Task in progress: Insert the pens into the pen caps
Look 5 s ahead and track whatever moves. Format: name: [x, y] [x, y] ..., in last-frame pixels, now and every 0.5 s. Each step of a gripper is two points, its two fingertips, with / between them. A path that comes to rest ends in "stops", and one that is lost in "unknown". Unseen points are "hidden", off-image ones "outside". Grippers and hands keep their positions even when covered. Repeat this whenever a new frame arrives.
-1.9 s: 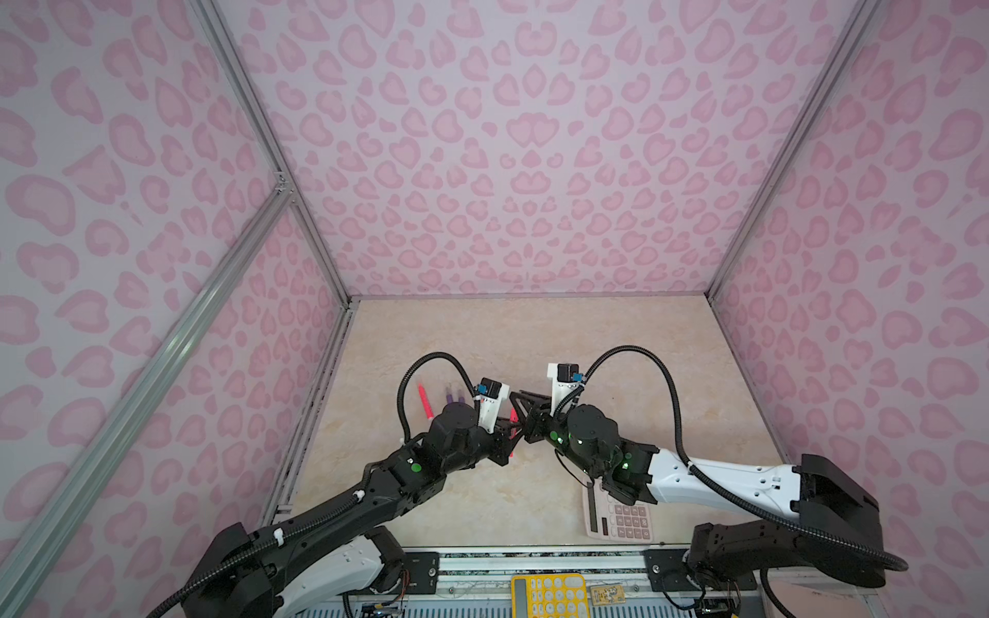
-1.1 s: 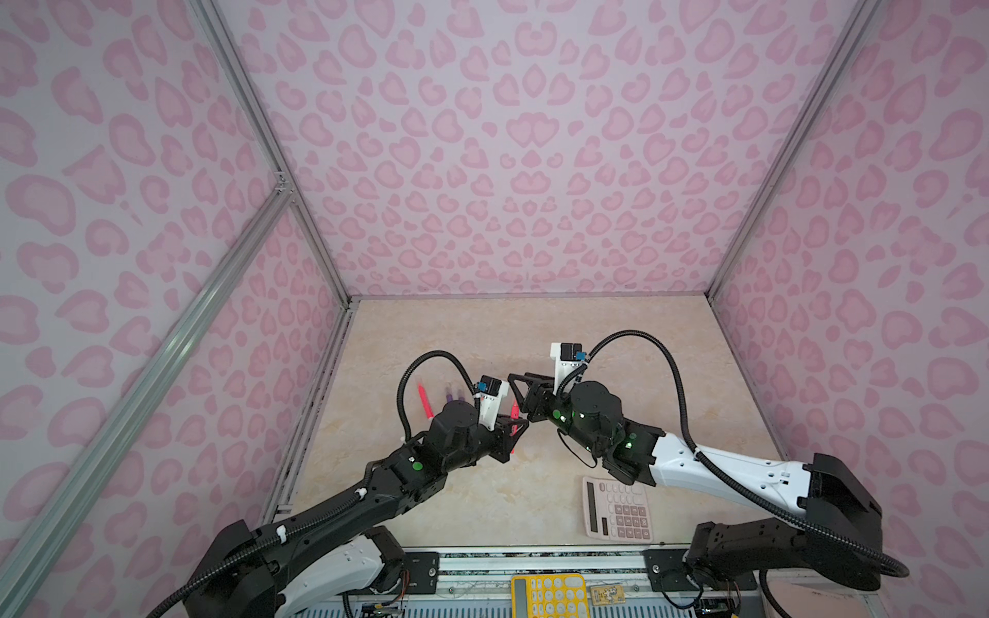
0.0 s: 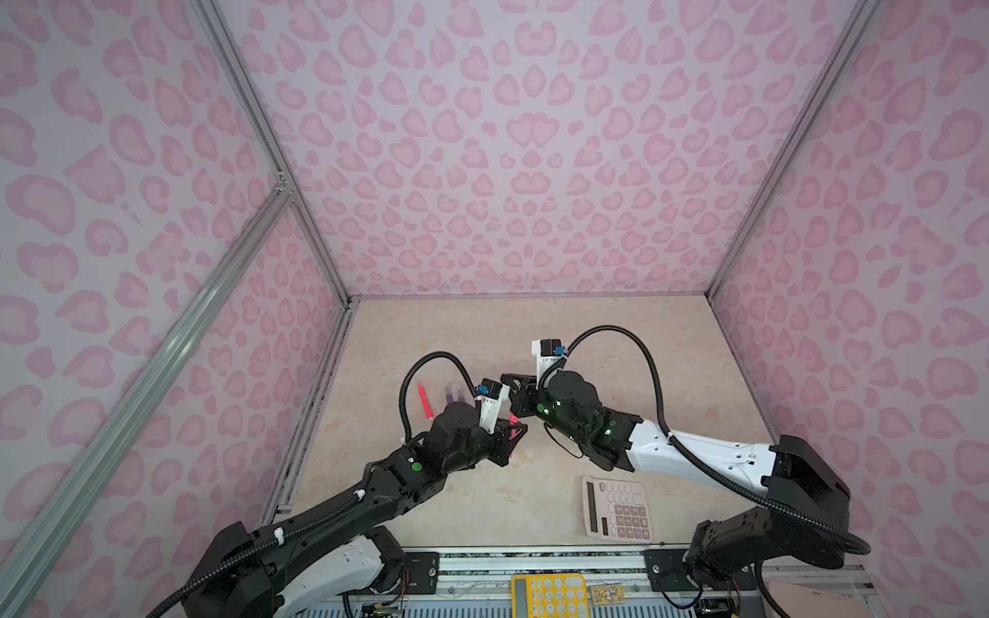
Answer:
pink pen: [513, 425] [510, 436] [508, 440] [503, 447] [502, 451] [500, 436] [485, 406] [494, 411] stops
translucent pen cap: hidden [513, 411] [513, 411] hidden hidden hidden [484, 382] hidden hidden hidden [502, 397]
robot's left gripper: [521, 424]/[526, 426] [521, 428]/[525, 431] [519, 429]/[523, 431] [513, 436]/[517, 438] [514, 442]/[517, 444] [507, 419]/[511, 421] [489, 406]/[494, 406] [502, 419]/[507, 419] [504, 418]/[509, 420] [496, 413]/[504, 415] [479, 413]/[493, 416]
robot's right gripper: [501, 379]/[504, 378] [499, 382]/[501, 381] [493, 387]/[496, 386] [494, 395]/[497, 395] [494, 400]/[497, 399] [501, 387]/[510, 385] [547, 340]/[569, 342] [579, 330]/[601, 333] [581, 333]/[601, 336] stops

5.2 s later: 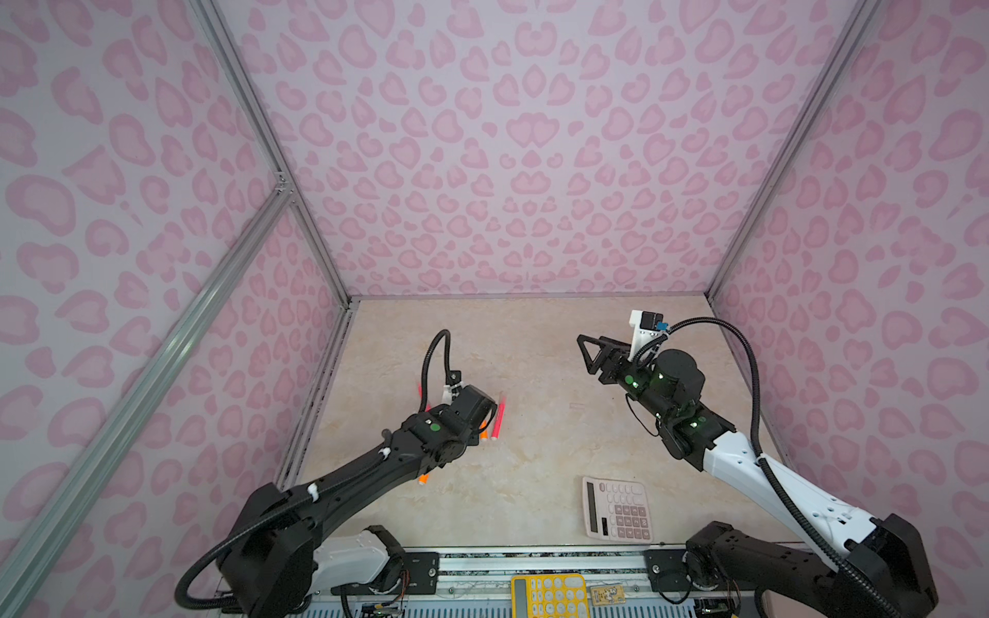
orange pen: [430, 462] hidden [433, 461] [448, 459] [474, 436] [519, 392] [536, 385] stops
robot's left gripper: [446, 420]/[466, 420] [414, 463]/[439, 459] [424, 463]/[446, 460] [442, 459]/[445, 458] [461, 443]/[466, 443] [534, 384]/[537, 384] stops
robot's right gripper: [579, 337]/[598, 339] [583, 344]/[601, 344] [583, 346]/[601, 345] [585, 348]/[604, 347] [588, 346]/[607, 346] [592, 347]/[610, 351] [549, 354]/[567, 355] [538, 357]/[554, 357] [529, 357]/[543, 357] [529, 358]/[533, 358] [524, 362]/[526, 362]

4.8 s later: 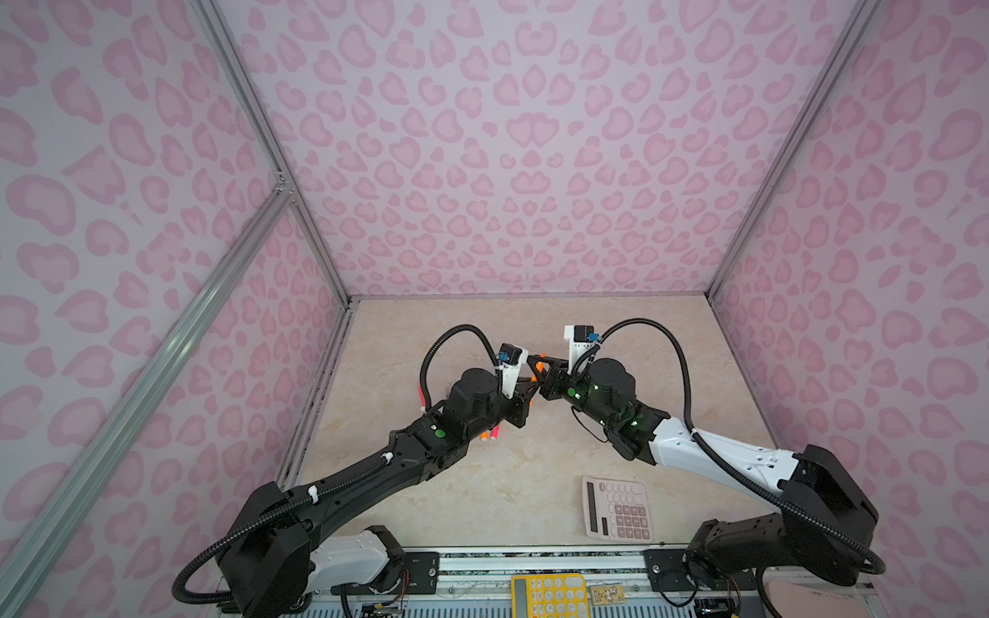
orange pen: [533, 383] [524, 387] [508, 391] [492, 396] stops
robot's left gripper: [533, 381]/[539, 384] [532, 381]/[537, 384] [509, 371]/[515, 372] [480, 400]/[486, 399] [485, 402]/[490, 402] stops
robot's right gripper: [528, 359]/[531, 359] [520, 363]/[522, 363] [526, 361]/[545, 360] [564, 381]/[588, 389] [562, 381]/[588, 387] [557, 393]/[582, 395] [550, 407]/[576, 407] [548, 411]/[573, 410] [554, 408]/[572, 406] [567, 407]/[580, 406] [566, 406]/[580, 405]

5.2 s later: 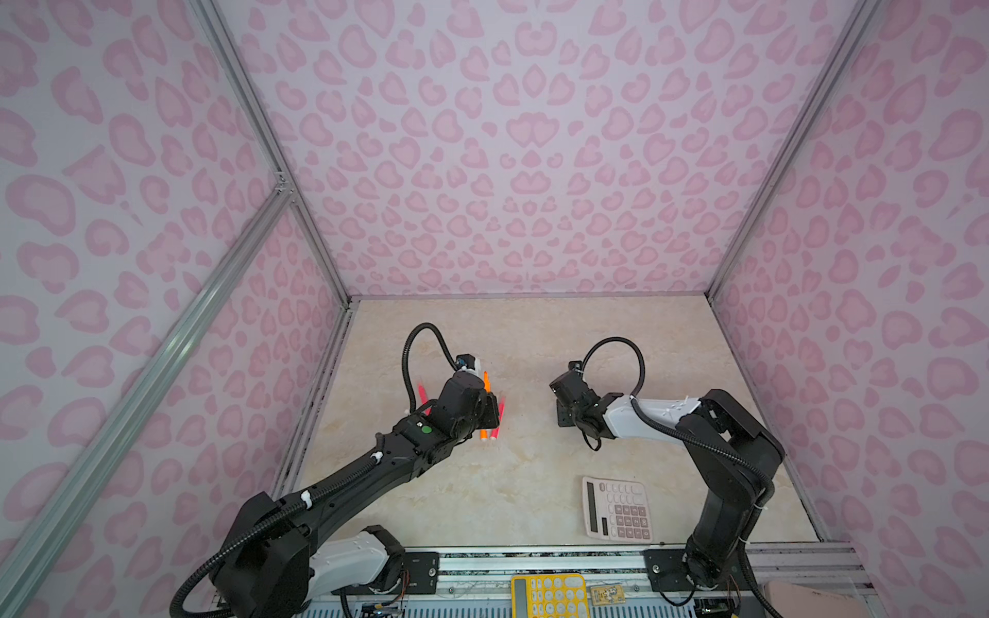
orange pen: [488, 396] [488, 396] [488, 396] [488, 396] [488, 396] [488, 396] [488, 396] [488, 396] [494, 398] [518, 407] [539, 416]
robot's left gripper: [490, 400]/[495, 399] [490, 400]/[495, 399] [490, 400]/[495, 399] [490, 400]/[495, 399] [490, 399]/[496, 399] [490, 399]/[495, 399] [490, 399]/[496, 399] [490, 399]/[496, 399] [497, 400]/[502, 400] [533, 412]/[538, 414] [548, 420]/[553, 423]
robot's right gripper: [566, 407]/[579, 406] [561, 409]/[574, 408] [564, 399]/[576, 399] [561, 395]/[573, 395] [555, 385]/[570, 385] [549, 390]/[562, 389] [551, 392]/[559, 391] [552, 392]/[560, 392] [556, 383]/[560, 383] [563, 358]/[566, 359] [545, 369]/[548, 369]

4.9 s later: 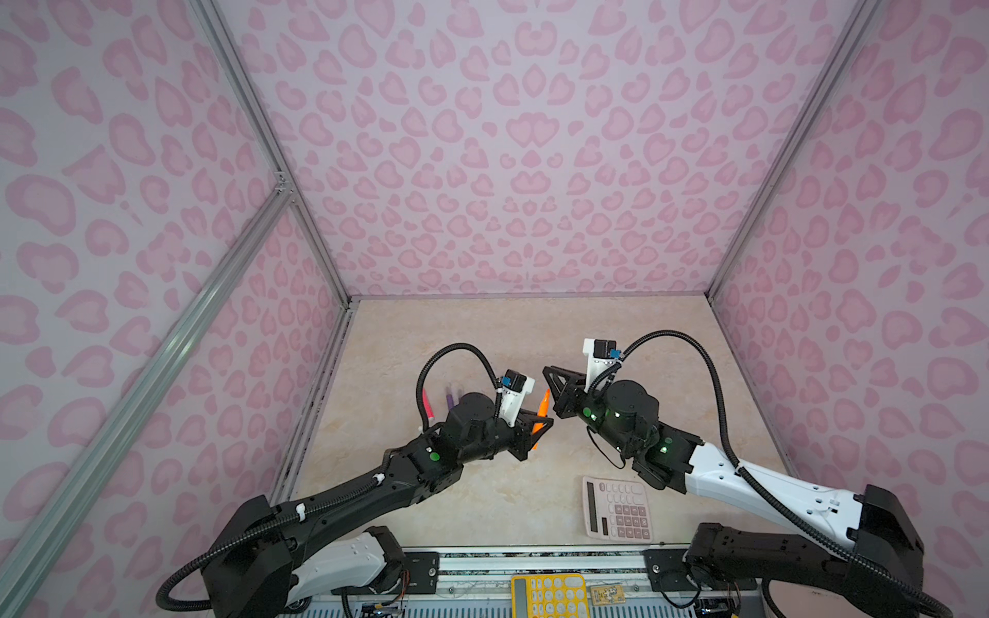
orange pen: [539, 416] [538, 416] [532, 417] [526, 419] [524, 420] [528, 418] [530, 417] [529, 417] [518, 425] [510, 426] [501, 427]
robot's left gripper: [548, 419]/[552, 422] [547, 418]/[552, 421] [543, 416]/[548, 418] [533, 414]/[538, 416] [531, 415]/[536, 417] [537, 414]/[542, 416] [539, 414]/[543, 417] [539, 414]/[543, 417] [526, 418]/[531, 421] [515, 426]/[519, 428] [509, 435]/[513, 437]
robot's right gripper: [545, 369]/[549, 369] [547, 370]/[550, 370] [537, 376]/[540, 376] [528, 383]/[531, 382] [525, 383]/[528, 383] [521, 385]/[539, 382] [524, 367]/[539, 366] [526, 370]/[526, 370] [513, 381]/[516, 381] [504, 391]/[507, 390] [499, 402]/[502, 401]

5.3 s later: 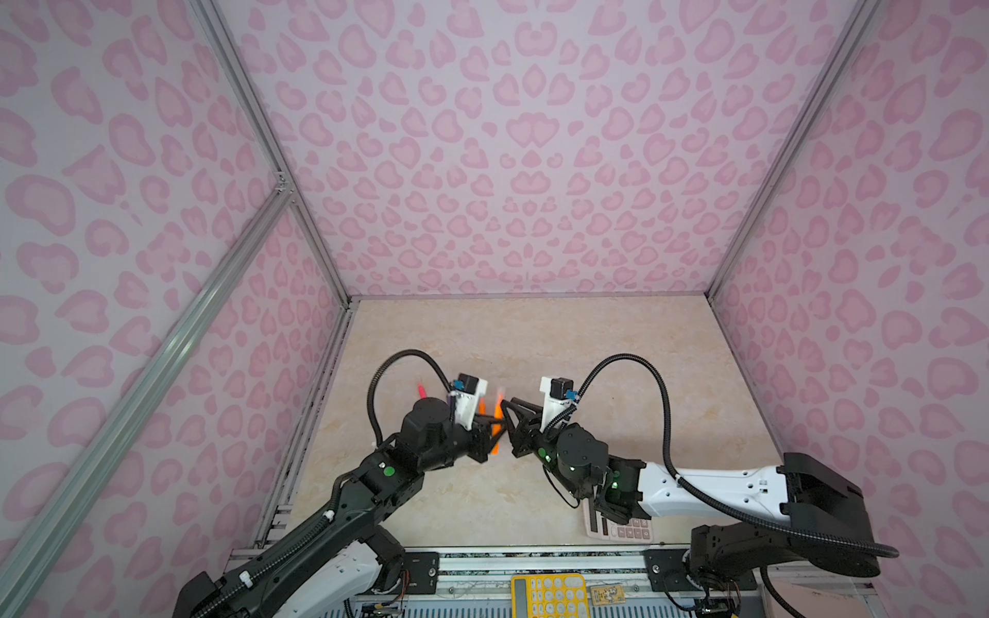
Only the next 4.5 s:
orange pen: [496, 428] [496, 407] [510, 419] [522, 424] [529, 423] stops
translucent pen cap: [499, 399] hidden hidden hidden hidden [530, 402] stops
robot's left gripper: [506, 424]/[511, 426] [509, 401]/[514, 401] [520, 419]/[525, 420] [523, 424]/[529, 425] [518, 422]/[533, 422] [410, 391]/[436, 385] [365, 405]/[387, 398] [367, 385]/[405, 376] stops
robot's right gripper: [502, 401]/[510, 400] [562, 358]/[594, 363] [647, 342]/[691, 358] [649, 368]/[694, 375] [656, 369]/[702, 378] [650, 375]/[692, 381] [666, 383]/[707, 391] [650, 373]/[689, 376] stops

